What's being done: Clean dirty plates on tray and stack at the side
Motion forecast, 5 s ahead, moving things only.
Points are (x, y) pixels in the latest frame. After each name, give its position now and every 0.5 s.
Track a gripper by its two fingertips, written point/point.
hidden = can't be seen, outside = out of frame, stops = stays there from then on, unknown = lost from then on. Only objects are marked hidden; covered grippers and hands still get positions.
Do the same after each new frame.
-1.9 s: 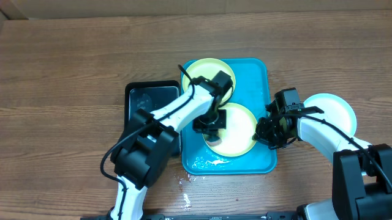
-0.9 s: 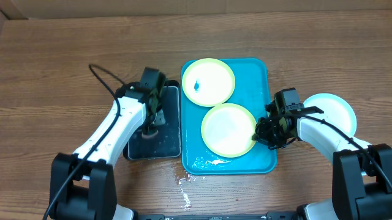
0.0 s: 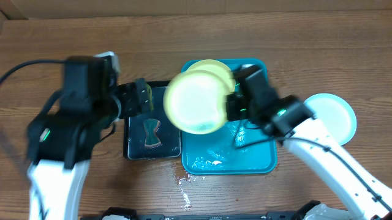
yellow plate: (197, 101) (151, 109) (136, 113) (142, 111) (142, 111) (141, 110) (141, 104) (152, 93) (237, 87) (318, 83) (324, 104)
robot's left gripper: (113, 100)/(148, 90) (98, 115)/(136, 106) (102, 117)/(139, 108) (108, 116)/(145, 106) (43, 173)/(81, 143) (30, 181)/(66, 146) stops
robot's right gripper: (230, 101)/(230, 101) (183, 100)/(183, 100) (175, 104)/(175, 104) (177, 104)/(177, 104) (177, 105)/(177, 105) (176, 104)/(176, 104) (178, 100)/(178, 100) (186, 95)/(186, 95) (210, 94)/(210, 94) (343, 114)/(343, 114) (343, 135)/(349, 145)

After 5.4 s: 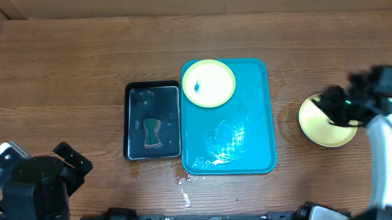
yellow plate: (209, 83) (209, 83) (212, 89) (223, 114) (223, 119) (224, 123) (224, 126) stops
robot's left gripper: (30, 181)/(66, 146) (30, 181)/(66, 146) (30, 181)/(66, 146) (30, 181)/(66, 146) (30, 181)/(66, 146) (34, 176)/(68, 141) (116, 138)/(146, 125) (146, 141)/(159, 139) (155, 141)/(155, 141) (149, 134)/(154, 133) (155, 125)/(155, 125)
robot's right gripper: (308, 97)/(319, 106) (235, 84)/(253, 83) (235, 87)/(240, 87) (257, 118)/(257, 118) (251, 133)/(252, 133) (247, 118)/(261, 121) (252, 120)/(267, 123) (253, 123)/(268, 125) stops

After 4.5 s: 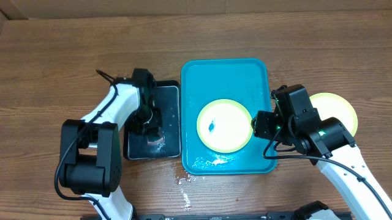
green sponge: (155, 134) (156, 129) (158, 134) (160, 116) (187, 109) (213, 119) (212, 124) (219, 120) (230, 127) (220, 127) (211, 118)
robot's left gripper: (149, 134)/(154, 133) (155, 125)/(155, 125) (159, 137)/(159, 137) (158, 106)/(158, 106) (186, 101)/(186, 101) (219, 118)/(219, 118) (215, 123)/(215, 123) (211, 113)/(211, 113) (241, 131)/(241, 131) (208, 119)/(208, 119) (209, 112)/(209, 112)
robot's right gripper: (253, 124)/(269, 126) (253, 124)/(269, 126) (253, 124)/(269, 126) (252, 122)/(268, 126) (244, 129)/(255, 131) (253, 127)/(253, 127) (253, 129)/(253, 129) stops

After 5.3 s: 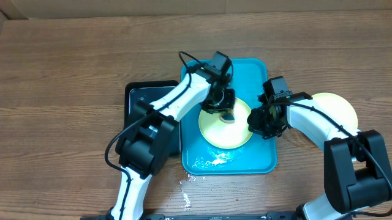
yellow plate: (226, 122) (224, 124) (223, 126) (225, 126) (225, 126) (224, 126) (224, 126) (224, 126) (215, 115) (183, 106) (148, 107)
green sponge: (227, 115) (209, 122) (213, 129) (228, 135) (207, 137) (190, 128) (171, 131) (151, 133) (148, 129) stops
robot's left gripper: (229, 111)/(230, 111) (205, 118)/(205, 118) (199, 126)/(199, 126) (233, 136)/(233, 136) (201, 137)/(201, 137) (186, 118)/(187, 118) (137, 106)/(137, 106) (144, 129)/(158, 126) (116, 111)/(143, 100) (80, 121)/(118, 104) (76, 135)/(116, 119)
robot's right gripper: (252, 131)/(252, 131) (252, 131)/(252, 131) (249, 131)/(249, 131) (251, 131)/(251, 131) (250, 131)/(250, 131) (250, 132)/(250, 132) (250, 132)/(250, 132) (250, 131)/(250, 131) (255, 129)/(255, 129) (201, 93)/(201, 93) (184, 97)/(184, 96)

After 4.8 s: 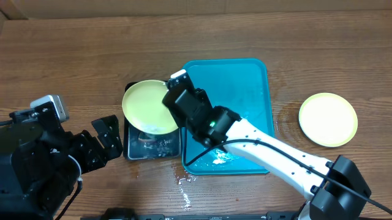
yellow plate: (152, 107) (140, 107) (137, 111) (138, 110) (138, 110) (145, 106) (176, 87) (249, 69) (306, 96) (328, 119) (328, 119)
robot's right gripper: (185, 97)/(185, 97) (178, 101)/(178, 101) (173, 105)/(173, 105) (174, 105)/(174, 104) (174, 104)/(174, 104) (173, 104)/(173, 104) (176, 101)/(176, 101) (271, 81)/(271, 81) (348, 128)/(348, 128) (311, 100)/(325, 114) (243, 135)/(267, 124)

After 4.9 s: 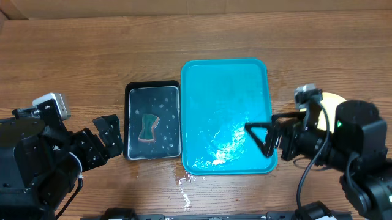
robot's left gripper: (76, 135)/(116, 119) (76, 135)/(116, 119) (76, 135)/(116, 119) (76, 135)/(116, 119) (76, 135)/(116, 119) (77, 137)/(116, 120) (82, 106)/(117, 94) (91, 132)/(122, 125) (108, 133)/(134, 126) stops
robot's right gripper: (247, 126)/(271, 117) (264, 108)/(296, 103) (294, 119)/(324, 121) (286, 122)/(314, 121) stops

